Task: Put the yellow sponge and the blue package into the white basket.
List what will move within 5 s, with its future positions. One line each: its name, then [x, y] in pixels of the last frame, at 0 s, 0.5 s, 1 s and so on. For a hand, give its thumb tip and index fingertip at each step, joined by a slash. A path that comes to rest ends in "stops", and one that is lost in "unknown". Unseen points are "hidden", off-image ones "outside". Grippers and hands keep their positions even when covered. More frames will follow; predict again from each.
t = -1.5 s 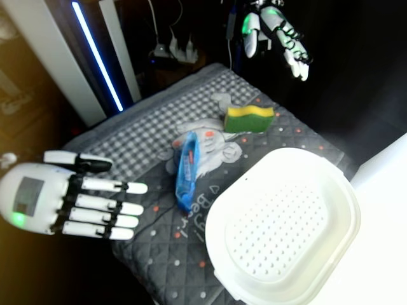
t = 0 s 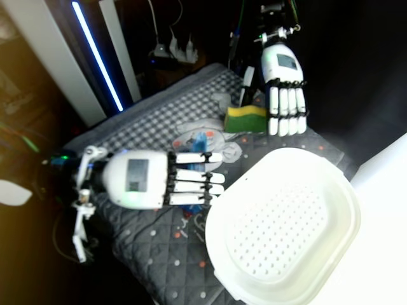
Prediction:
yellow and green sponge: [249, 119] [250, 106] [250, 92] [287, 95] [333, 102] [357, 149] [354, 161] [346, 189] [341, 206] stops
blue wipes package: [195, 172] [188, 174] [181, 176] [226, 187] [284, 201] [288, 216] [291, 220] stops
white plastic basket: [282, 227] [290, 229] [299, 230] stops
left robot hand: [170, 163]/[222, 157] [170, 162]/[216, 156] [170, 162]/[210, 155] [219, 167]/[259, 159] [280, 175]/[323, 164] [293, 193]/[336, 177] [282, 187]/[349, 169] [243, 169]/[341, 141] [181, 144]/[294, 90] [96, 140]/[184, 90] [64, 133]/[138, 102]
right robot hand: [242, 107]/[273, 134] [245, 94]/[266, 124] [249, 82]/[259, 114] [281, 84]/[291, 127] [321, 89]/[332, 146] [333, 131]/[366, 176] [318, 131]/[381, 184] [291, 115]/[386, 142] [254, 77]/[378, 87] [228, 42]/[332, 45] [223, 31]/[308, 37]

